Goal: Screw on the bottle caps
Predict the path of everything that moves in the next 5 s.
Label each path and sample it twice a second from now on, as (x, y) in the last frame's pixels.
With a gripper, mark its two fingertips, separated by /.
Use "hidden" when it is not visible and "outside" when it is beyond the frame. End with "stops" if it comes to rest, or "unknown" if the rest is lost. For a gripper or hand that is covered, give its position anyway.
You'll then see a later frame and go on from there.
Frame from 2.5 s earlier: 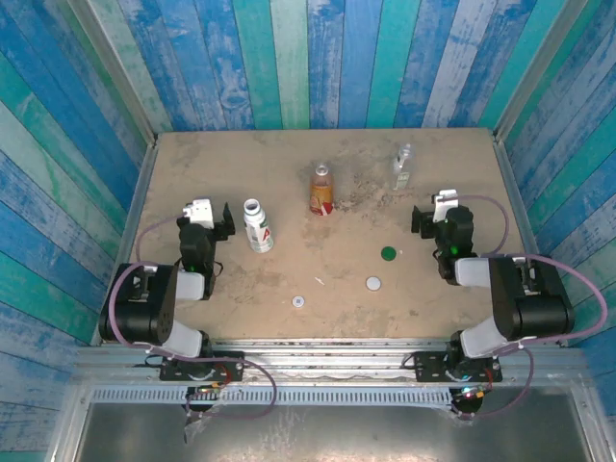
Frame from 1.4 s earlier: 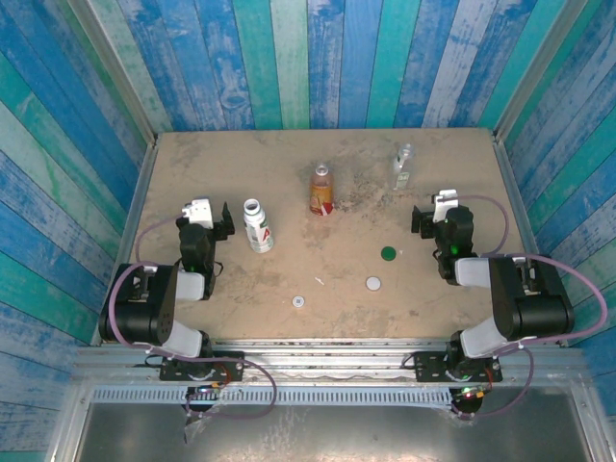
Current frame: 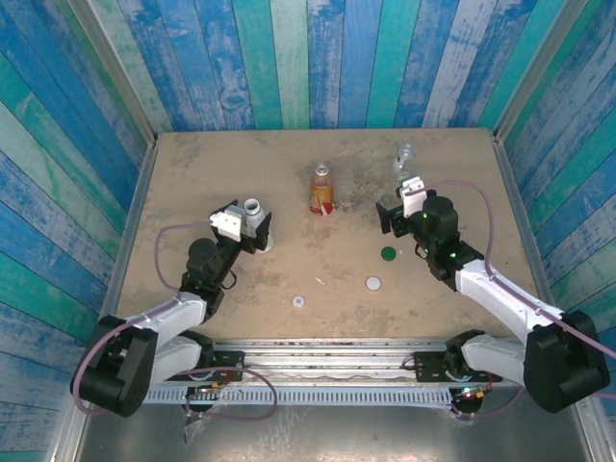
white plastic bottle: (257, 228) (257, 228) (257, 228) (263, 229) (320, 232) (333, 241) (331, 247) stops
robot's left gripper: (238, 202)/(269, 214) (242, 208)/(272, 217) (247, 214)/(273, 222) (255, 215)/(273, 223) (317, 215)/(328, 232) (332, 226)/(341, 246) (334, 231)/(343, 250) stops
robot's right gripper: (378, 204)/(412, 190) (376, 204)/(410, 190) (373, 202)/(406, 188) (375, 201)/(408, 188) (386, 205)/(421, 198) (379, 228)/(409, 221) (379, 243)/(401, 239) (382, 252)/(397, 249) (382, 254)/(395, 251) (382, 242)/(395, 239) (374, 215)/(387, 212)

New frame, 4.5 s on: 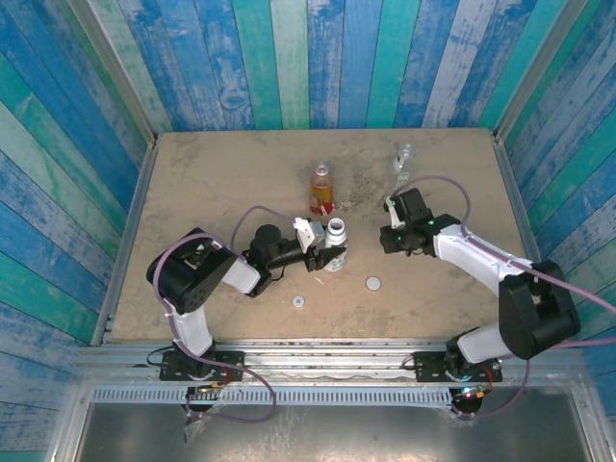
robot's right gripper: (382, 241)/(395, 238) (373, 214)/(386, 211) (337, 217)/(349, 210) (335, 226)/(347, 219) (333, 227)/(344, 219) (332, 228)/(343, 219) (333, 232)/(354, 214) (337, 219)/(349, 212) (336, 219)/(346, 213) (341, 220)/(346, 218) (348, 236)/(358, 231)

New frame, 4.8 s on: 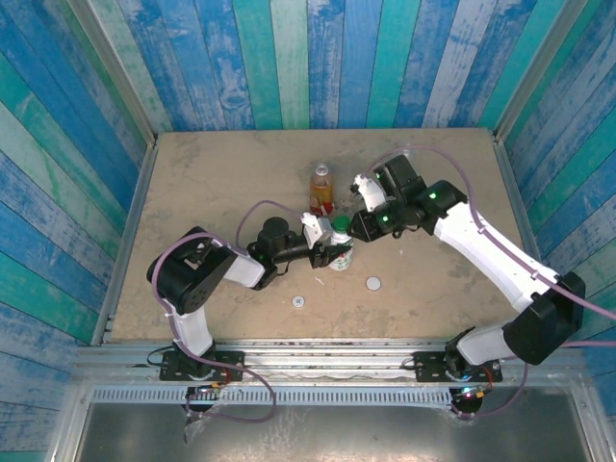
white plastic bottle: (340, 245) (342, 248) (345, 259) stops
green bottle cap: (342, 223) (346, 229) (348, 241) (348, 241) (347, 240) (346, 240) hidden (341, 236) (342, 239) (342, 239) hidden
robot's left gripper: (342, 230)/(350, 247) (346, 234)/(351, 253) (352, 246)/(352, 266) (352, 247)/(352, 267) (352, 247)/(351, 267) (348, 244)/(351, 264) (345, 241)/(350, 259) stops
robot's right gripper: (348, 232)/(353, 230) (353, 242)/(365, 221) (353, 248)/(353, 225) (347, 250)/(344, 233) (346, 250)/(344, 235) (343, 246)/(343, 233) (337, 240)/(348, 231) (345, 256)/(354, 230) (344, 249)/(346, 229) (342, 248)/(344, 234) (338, 244)/(345, 233)

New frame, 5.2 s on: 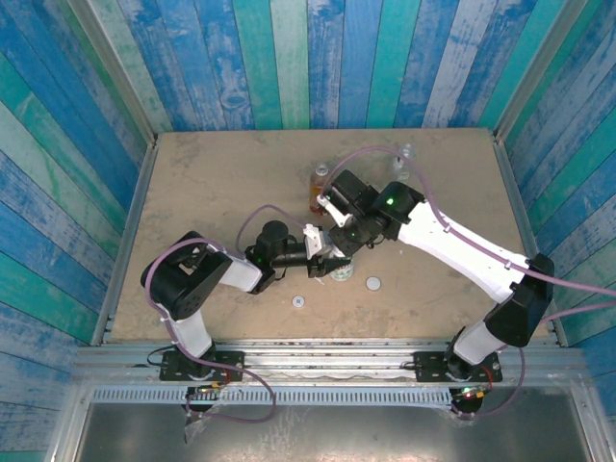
white plastic bottle: (341, 257) (348, 247) (341, 253) (333, 259) (331, 256) (332, 245) (333, 235) stops
green bottle cap: hidden hidden hidden (345, 237) (345, 231) (345, 222) (345, 214) stops
robot's left gripper: (345, 242)/(349, 260) (340, 238)/(347, 265) (339, 238)/(346, 266) (341, 243)/(346, 264) (348, 255)/(348, 273) (346, 236)/(350, 254) (340, 217)/(348, 234) stops
robot's right gripper: (338, 242)/(349, 233) (348, 229)/(360, 223) (347, 234)/(357, 229) (340, 237)/(349, 232) (348, 251)/(351, 240) (343, 229)/(359, 207) (346, 203)/(369, 201) (339, 213)/(354, 213) stops

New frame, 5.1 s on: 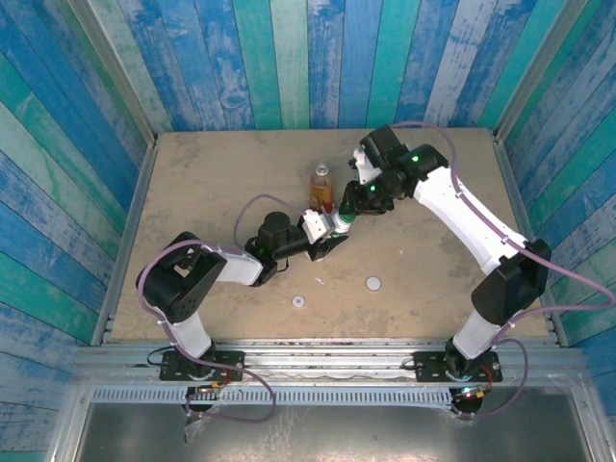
white plastic bottle: (334, 233) (332, 244) (332, 251) (332, 252) (332, 252) (331, 254) (329, 254) (330, 251) (332, 244) stops
green bottle cap: (346, 214) (347, 221) (348, 226) (348, 227) (348, 228) (347, 230) (345, 230) (345, 227) (343, 222) stops
robot's left gripper: (339, 220)/(347, 237) (342, 230)/(346, 247) (344, 243)/(345, 260) (344, 242)/(345, 260) (343, 241)/(345, 259) (343, 242)/(345, 259) (342, 243)/(344, 260) (342, 239)/(345, 256) (338, 226)/(345, 243) (339, 222)/(346, 239) (342, 222)/(348, 240)
robot's right gripper: (341, 212)/(353, 212) (342, 223)/(348, 214) (346, 230)/(347, 217) (348, 234)/(348, 221) (347, 235)/(347, 223) (346, 237)/(346, 225) (343, 237)/(344, 226) (341, 234)/(343, 223) (338, 221)/(347, 215) (332, 220)/(346, 216) (335, 221)/(357, 204)

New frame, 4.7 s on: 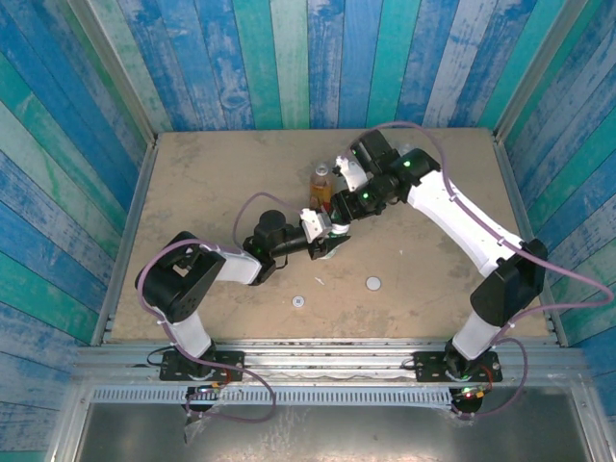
white plastic bottle: (335, 234) (328, 244) (322, 254) (321, 256) (321, 256) (321, 256) (319, 250) (321, 248) (323, 245) (324, 249) (324, 242)
green bottle cap: (341, 215) (339, 224) (336, 234) (335, 236) (335, 236) (334, 235) (330, 225) (331, 224) (331, 222) (331, 226) (330, 218)
robot's left gripper: (342, 219)/(349, 236) (338, 230)/(343, 247) (334, 243)/(336, 261) (334, 245)/(335, 263) (334, 244)/(335, 262) (333, 243)/(336, 261) (329, 233)/(335, 250) (325, 220)/(334, 236) (335, 230)/(338, 249) (338, 237)/(338, 256) (336, 228)/(339, 246)
robot's right gripper: (328, 220)/(347, 214) (344, 224)/(361, 200) (347, 248)/(347, 222) (340, 245)/(338, 225) (337, 245)/(335, 229) (336, 242)/(335, 229) (327, 232)/(331, 221) (323, 217)/(335, 210) (333, 236)/(337, 214) (332, 236)/(333, 220) (330, 227)/(332, 215)

